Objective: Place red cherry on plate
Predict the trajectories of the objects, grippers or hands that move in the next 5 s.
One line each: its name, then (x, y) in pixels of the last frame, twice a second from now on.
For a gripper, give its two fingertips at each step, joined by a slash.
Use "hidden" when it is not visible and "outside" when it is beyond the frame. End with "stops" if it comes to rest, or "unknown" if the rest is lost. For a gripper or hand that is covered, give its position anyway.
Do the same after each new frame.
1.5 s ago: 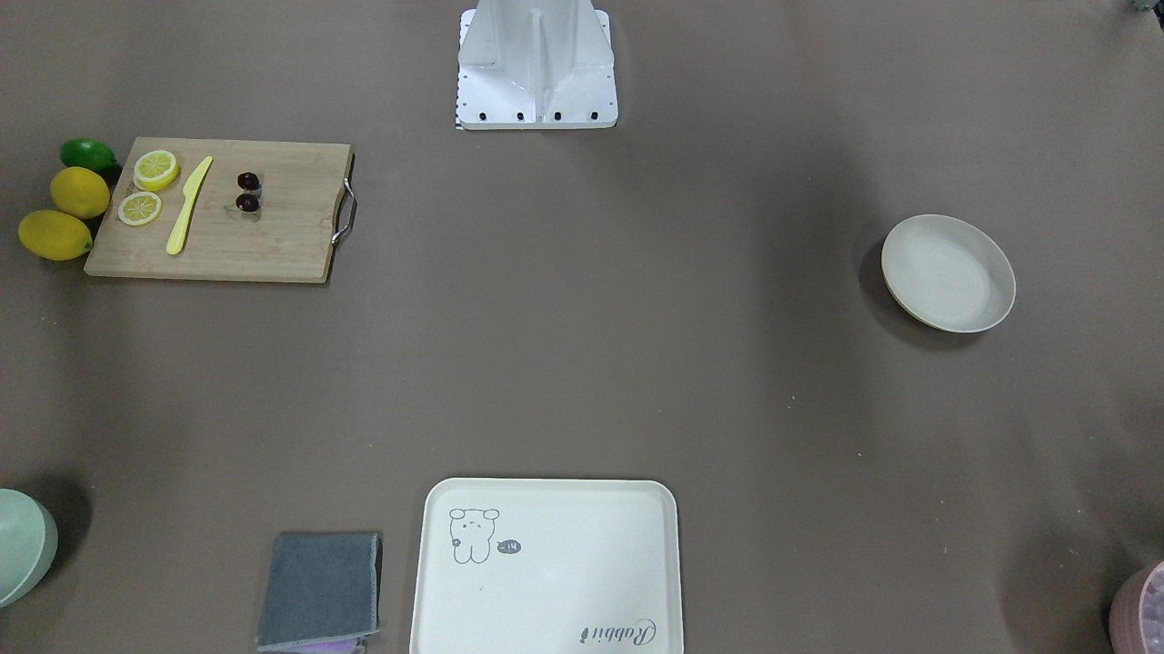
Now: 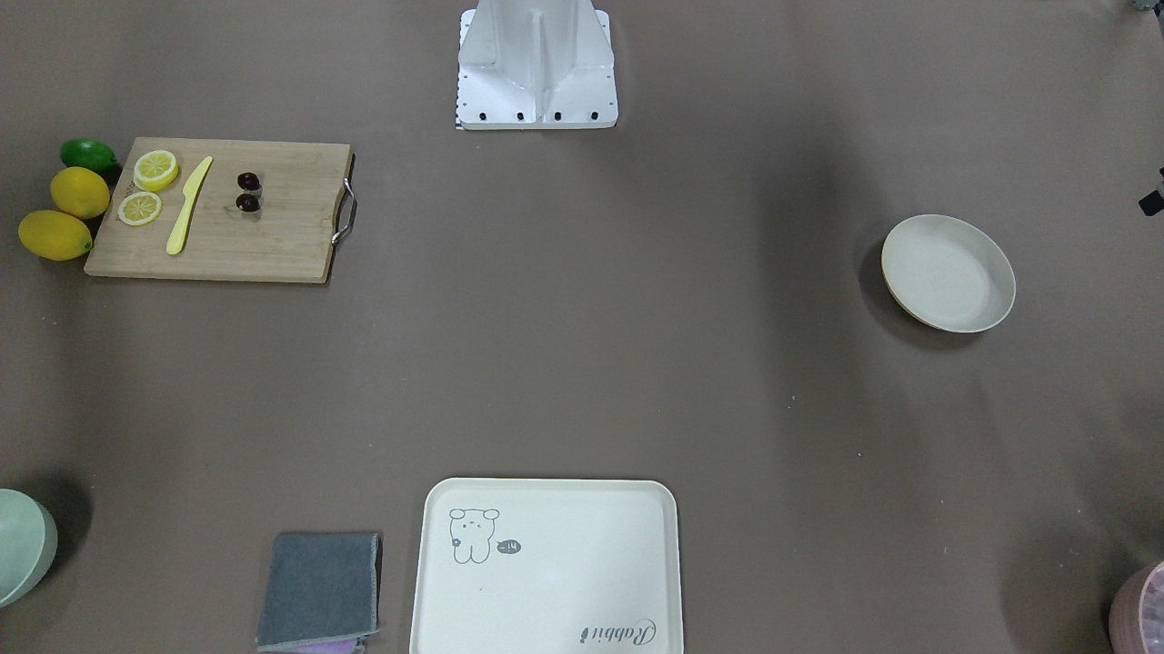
round cream plate: (948, 273) (948, 273) (948, 273) (948, 273) (947, 273) (939, 273) (932, 273) (921, 270) (903, 264) (740, 266) (579, 269)
robot's left gripper: outside/(1145, 212) (1101, 234)/(1049, 223) (1046, 256)/(995, 239) (1051, 280)/(1000, 263) (1044, 290)/(994, 275) (1018, 289)/(990, 282) (1001, 286)/(999, 285) (990, 271)/(988, 270) (967, 264)/(965, 264) (789, 281)/(787, 281) (641, 259)/(639, 258)

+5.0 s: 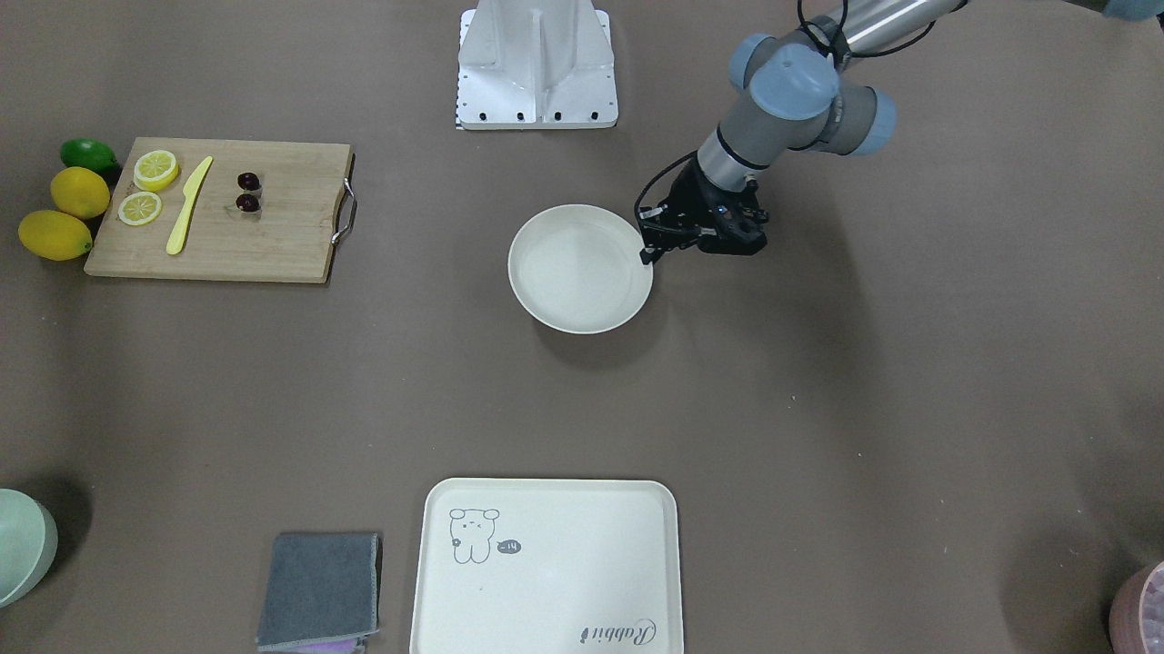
round cream plate: (580, 269) (558, 266) (535, 263) (524, 262) stops
robot's left gripper: (644, 259)/(643, 259) (592, 250)/(590, 249) (607, 249)/(577, 248) (697, 256)/(640, 255) (913, 279)/(846, 275) (1115, 283)/(1041, 273) outside/(1090, 249) outside/(1090, 235) stops
robot's right gripper: outside outside outside outside outside outside outside (3, 207)/outside (131, 197)/(70, 226) (203, 217)/(142, 235) (247, 224)/(190, 235)

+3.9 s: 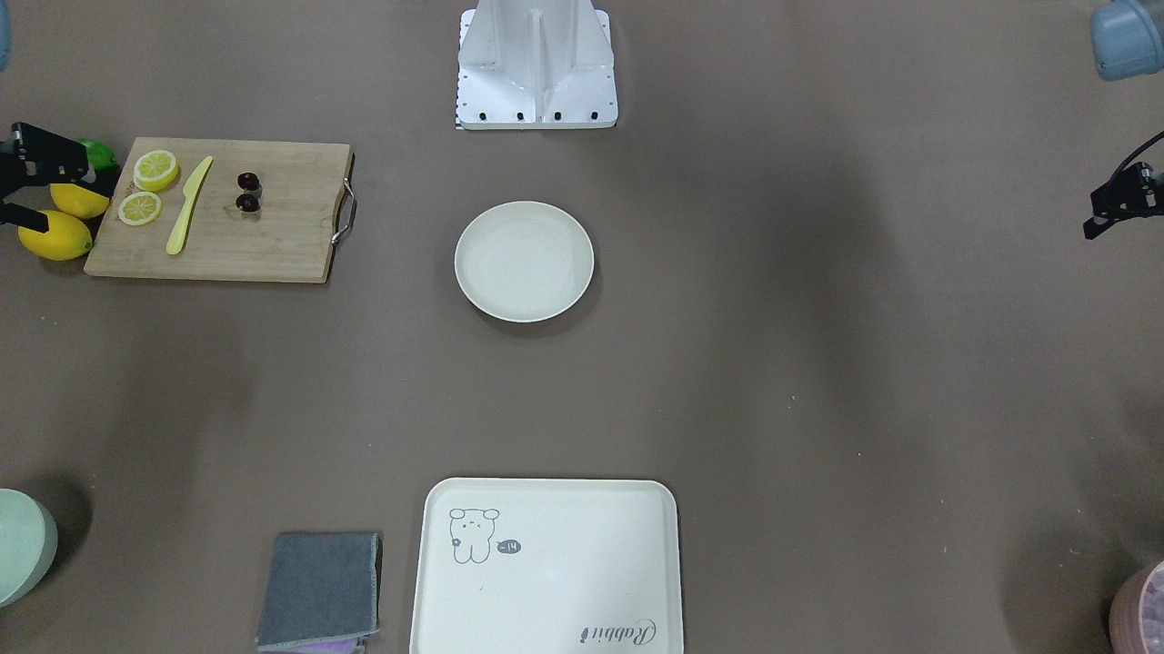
pair of dark red cherries: (247, 193) (247, 193) (247, 193) (247, 193) (247, 193) (247, 193) (254, 191) (290, 186) (331, 186) (391, 202) (450, 218)
robot's right gripper: (109, 191)/(49, 224) (188, 212)/(126, 232) (241, 224)/(183, 237) (259, 214)/(203, 220) (273, 209)/(216, 214) (273, 208)/(226, 213) (261, 211)/(248, 213) (272, 205)/(258, 206) (351, 184)/(339, 184) (437, 170)/(424, 169) (485, 219)/(472, 217)

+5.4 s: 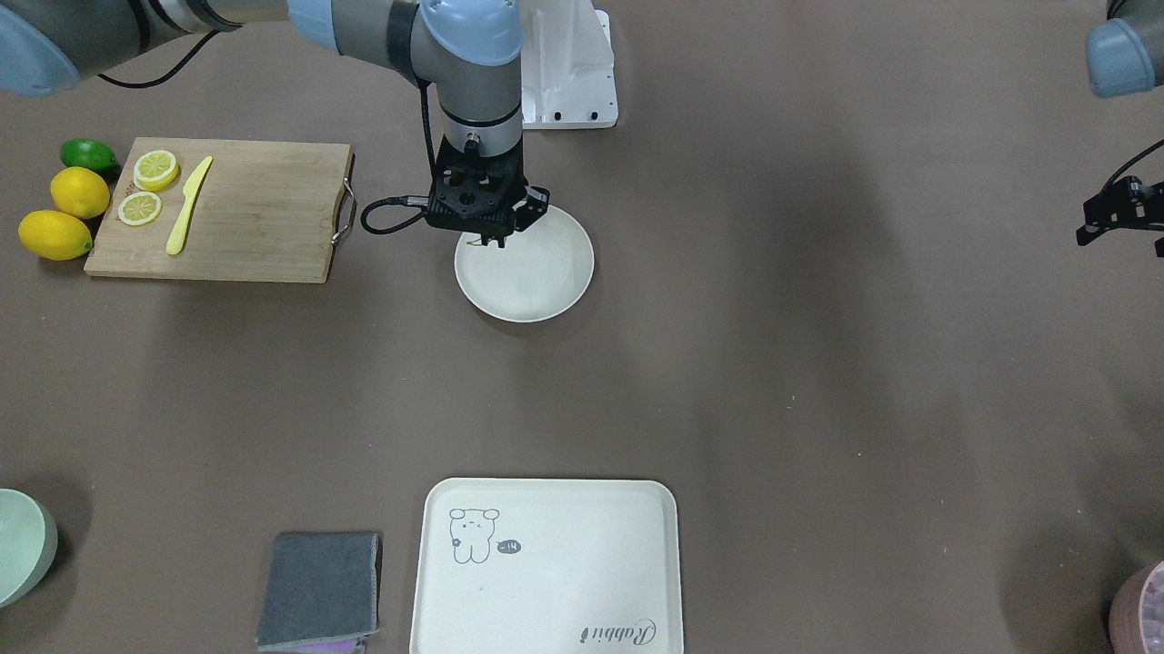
pair of dark red cherries: (497, 231) (502, 250) (508, 270) (511, 280) stops
robot's left gripper: (1154, 252)/(1082, 240) (1154, 261)/(1082, 249) (1154, 261)/(1082, 249) (1155, 260)/(1083, 248) (1161, 259)/(1089, 246) outside/(1119, 234) outside/(1155, 225) outside outside stops
robot's right gripper: (501, 246)/(489, 245) (514, 246)/(486, 242) (507, 241)/(437, 231) (336, 270)/(255, 265) (148, 279)/(54, 280) outside outside outside outside stops

